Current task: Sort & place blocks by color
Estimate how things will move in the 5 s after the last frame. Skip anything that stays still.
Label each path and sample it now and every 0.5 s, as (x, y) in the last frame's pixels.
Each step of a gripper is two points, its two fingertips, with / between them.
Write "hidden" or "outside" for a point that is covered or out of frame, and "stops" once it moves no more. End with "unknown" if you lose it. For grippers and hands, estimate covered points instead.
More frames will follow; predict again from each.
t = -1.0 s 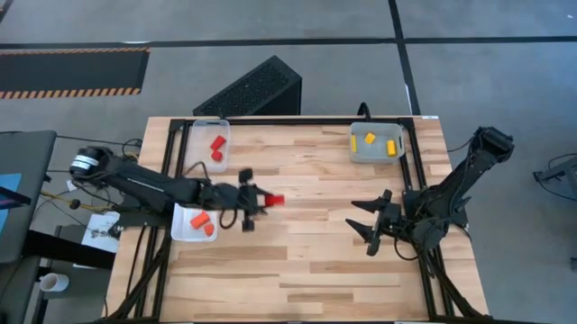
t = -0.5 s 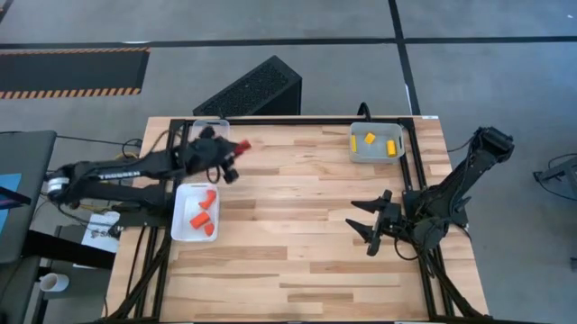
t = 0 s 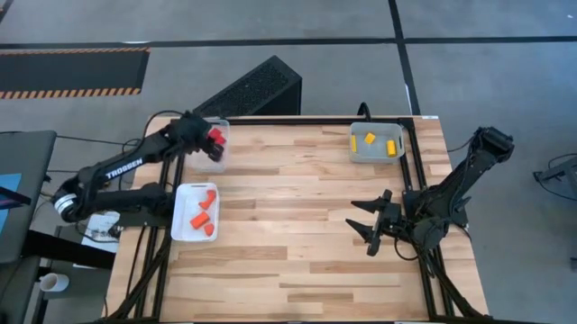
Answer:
robot's left gripper: (210, 136)/(215, 139) (209, 140)/(216, 145) (219, 133)/(227, 141) (220, 141)/(222, 149) (218, 152)/(219, 155) (219, 162)/(219, 163) (222, 171)/(222, 171) (218, 177)/(218, 177) (223, 183)/(223, 183) stops
robot's right gripper: (346, 220)/(352, 202) (346, 219)/(352, 202) (342, 212)/(349, 195) (330, 201)/(335, 184) (350, 188)/(351, 173) (358, 179)/(358, 179) (364, 176)/(364, 176) (374, 174)/(374, 174) (372, 177)/(372, 177) (365, 179)/(365, 179) (363, 175)/(363, 175)

